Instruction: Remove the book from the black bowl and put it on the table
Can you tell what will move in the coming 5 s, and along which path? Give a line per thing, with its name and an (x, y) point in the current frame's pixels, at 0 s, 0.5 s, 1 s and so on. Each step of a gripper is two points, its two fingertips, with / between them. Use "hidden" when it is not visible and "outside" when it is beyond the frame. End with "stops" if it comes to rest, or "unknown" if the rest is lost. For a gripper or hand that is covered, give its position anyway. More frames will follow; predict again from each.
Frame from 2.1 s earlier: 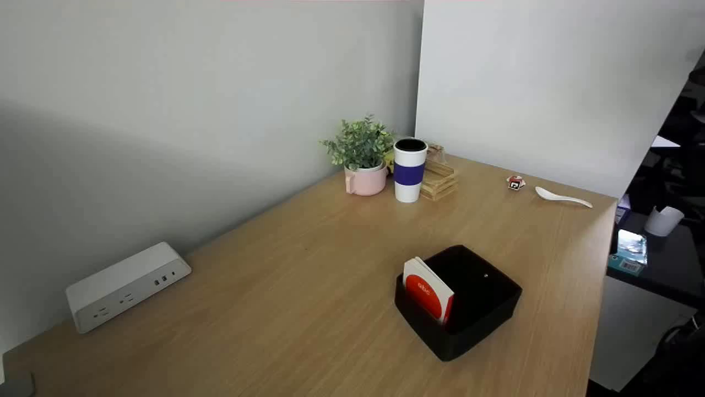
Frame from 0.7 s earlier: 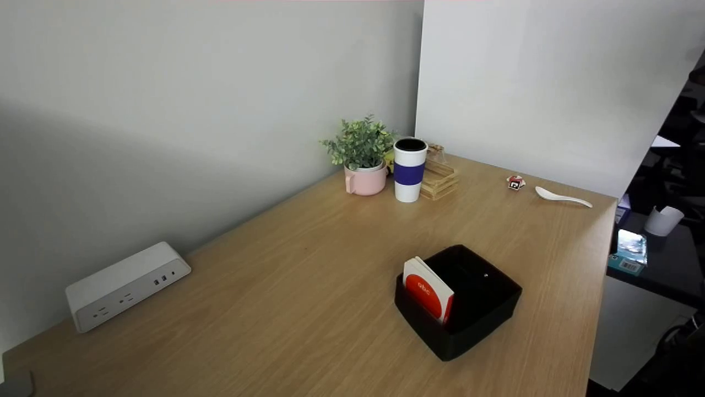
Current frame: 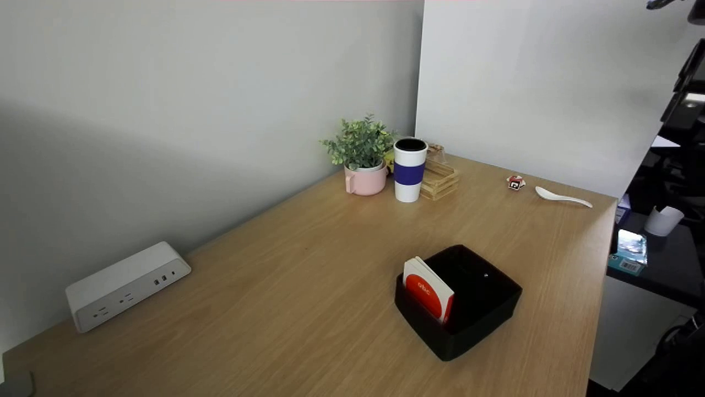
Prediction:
gripper: (670, 121)/(678, 127) (649, 124)/(651, 120) (637, 117)/(626, 98) (596, 151)/(571, 138) (548, 188)/(513, 193) (533, 192)/(497, 198) (521, 195)/(486, 203) (488, 218)/(451, 233) (468, 250)/(431, 268) (467, 249)/(430, 268) (458, 262)/(421, 283)

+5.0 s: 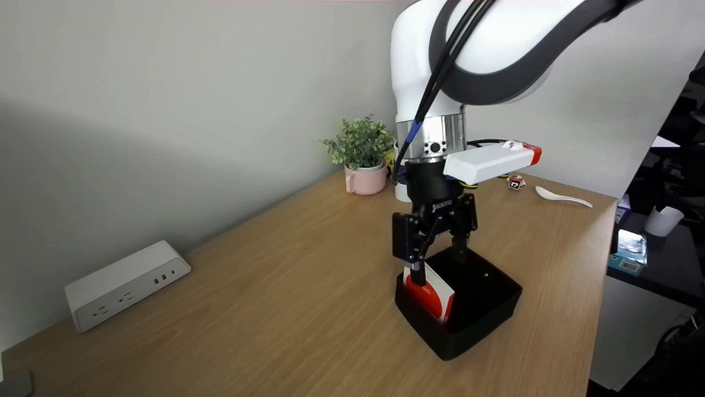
red and white book: (426, 294) (426, 294) (426, 294) (426, 295) (426, 296) (426, 286) (427, 271) (429, 262) (422, 271) (399, 290) (387, 312)
gripper: (458, 262)/(421, 283) (449, 278)/(411, 301) (446, 271)/(414, 289) (437, 279)/(424, 286) (436, 282)/(430, 285) (432, 274)/(426, 277) (439, 246)/(432, 250) (439, 242)/(432, 245) (431, 253)/(425, 257) (410, 271)/(404, 275) (395, 293)/(389, 298)

